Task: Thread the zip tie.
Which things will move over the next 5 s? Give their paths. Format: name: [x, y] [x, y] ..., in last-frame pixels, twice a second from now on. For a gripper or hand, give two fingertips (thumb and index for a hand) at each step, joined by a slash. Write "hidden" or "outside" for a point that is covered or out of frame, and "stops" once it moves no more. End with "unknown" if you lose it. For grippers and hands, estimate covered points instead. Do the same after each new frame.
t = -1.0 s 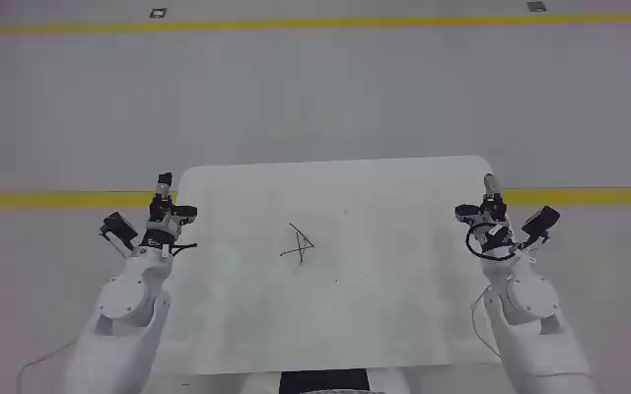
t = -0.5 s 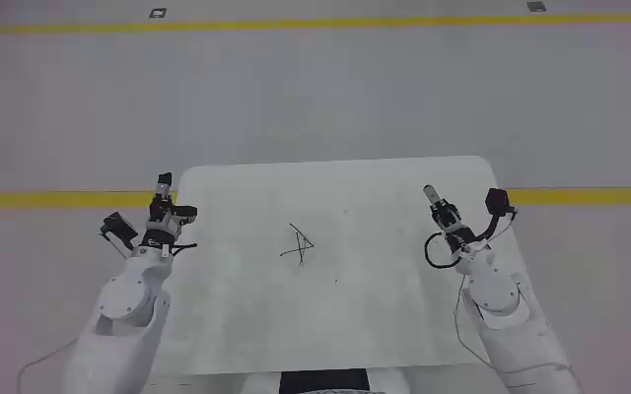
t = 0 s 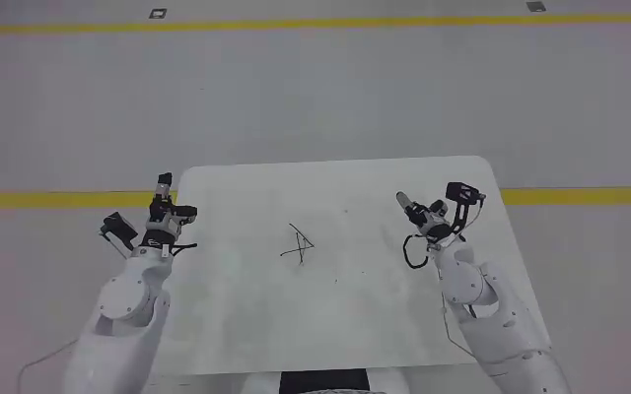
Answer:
robot's right gripper: [396, 193]/[433, 206] [386, 205]/[426, 215] [367, 219]/[413, 219] [357, 230]/[404, 225] [329, 233]/[374, 217] [316, 239]/[360, 222] [279, 265]/[315, 240] [272, 273]/[307, 241] [262, 265]/[297, 227] [261, 259]/[297, 224] [266, 262]/[304, 224]

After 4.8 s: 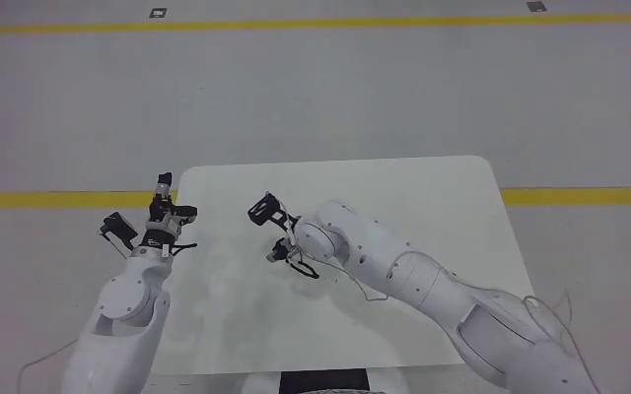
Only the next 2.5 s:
robot's right gripper: [266, 262]/[303, 225] [266, 262]/[303, 224] [262, 268]/[302, 235] [261, 270]/[298, 233] [265, 274]/[299, 232] [275, 272]/[301, 225]

